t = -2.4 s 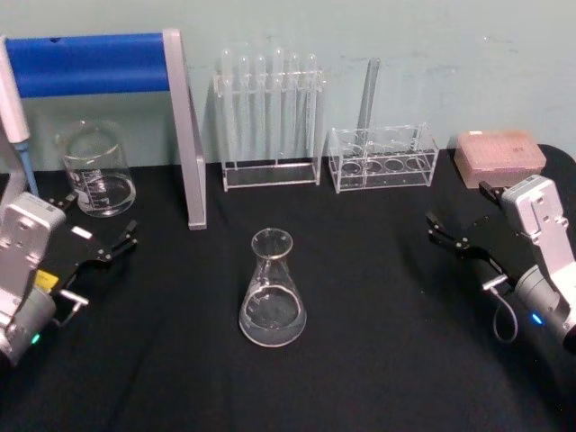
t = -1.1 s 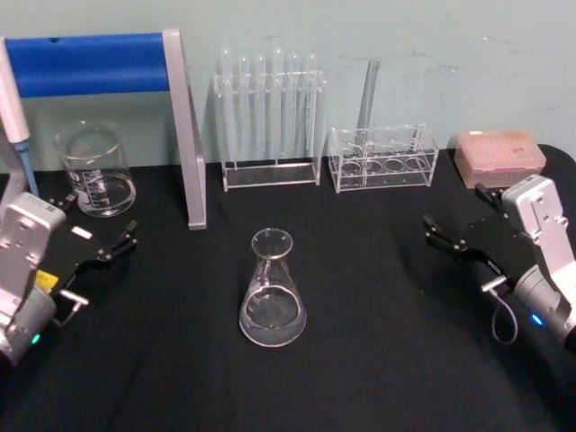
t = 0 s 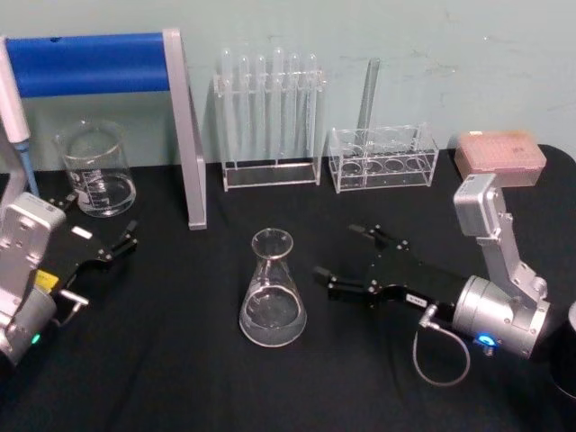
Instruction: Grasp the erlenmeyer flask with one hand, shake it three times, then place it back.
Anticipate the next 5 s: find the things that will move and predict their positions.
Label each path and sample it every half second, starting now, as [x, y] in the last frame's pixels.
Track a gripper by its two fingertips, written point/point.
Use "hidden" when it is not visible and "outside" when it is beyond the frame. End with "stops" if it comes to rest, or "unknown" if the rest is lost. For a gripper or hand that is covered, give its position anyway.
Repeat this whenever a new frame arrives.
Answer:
glass erlenmeyer flask: [272, 292] [272, 292] [272, 292] [272, 292] [272, 292] [272, 291] [274, 289] [277, 273] [284, 237] [286, 226] [286, 228]
robot's right gripper: [319, 270]/[352, 230] [289, 283]/[320, 239] [274, 283]/[303, 238] [259, 277]/[287, 232] [251, 272]/[279, 228] [253, 268]/[277, 231] [259, 259]/[272, 239] [262, 249]/[275, 229] [275, 201]/[290, 182] [276, 193]/[292, 174] [275, 195]/[292, 175]

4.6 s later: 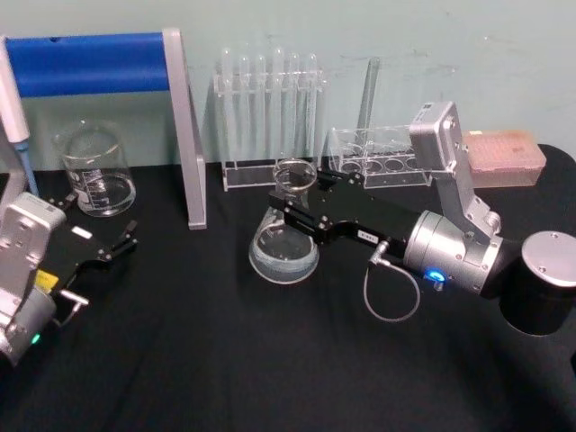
glass erlenmeyer flask: [286, 226] [285, 228] [263, 253] [241, 290] [232, 309] [247, 270] [301, 199] [340, 177] [323, 192] [279, 233] [248, 281]
robot's right gripper: [276, 193]/[292, 174] [275, 195]/[291, 176] [256, 214]/[271, 193] [226, 264]/[237, 237] [217, 288]/[226, 258] [230, 240]/[244, 215] [292, 162]/[313, 147] [343, 138]/[367, 129] [317, 152]/[340, 141] [266, 195]/[284, 176] [236, 255]/[248, 228]

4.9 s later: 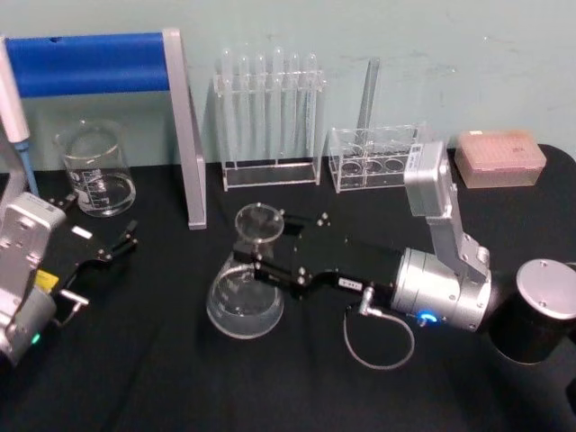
glass erlenmeyer flask: [248, 275] [244, 302] [254, 277] [281, 236] [313, 209] [327, 193] [281, 229] [251, 278] [239, 302] [264, 259] [298, 216]
robot's right gripper: [240, 243]/[253, 218] [231, 280]/[240, 251] [235, 266]/[245, 238] [289, 176]/[310, 160] [333, 147]/[357, 137] [323, 155]/[346, 144] [268, 193]/[288, 176] [234, 246]/[248, 221] [225, 290]/[233, 259] [246, 228]/[261, 206] [307, 163]/[329, 152]

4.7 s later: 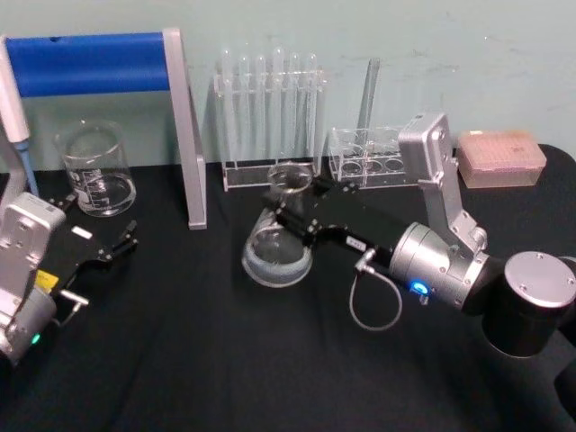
glass erlenmeyer flask: [280, 229] [311, 208] [341, 188] [316, 201] [283, 230] [271, 244] [266, 254] [263, 267] [262, 279] [261, 286] [262, 291]
robot's right gripper: [270, 195]/[288, 178] [328, 152]/[351, 143] [349, 144]/[373, 138] [309, 164]/[331, 153] [272, 197]/[290, 180] [260, 212]/[278, 192] [256, 223]/[273, 202] [250, 242]/[266, 220] [250, 250]/[265, 229] [249, 258]/[265, 237] [250, 263]/[265, 242]

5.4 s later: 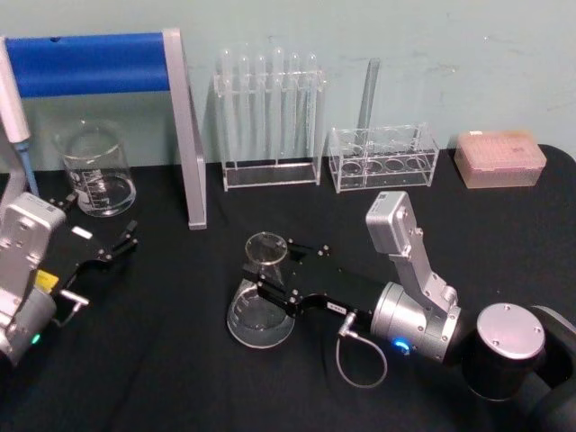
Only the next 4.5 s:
robot's right gripper: [249, 266]/[265, 245] [249, 265]/[265, 245] [242, 275]/[272, 235] [245, 278]/[279, 233] [284, 304]/[312, 253] [340, 236]/[381, 199] [373, 191]/[426, 171] [369, 203]/[421, 184] stops

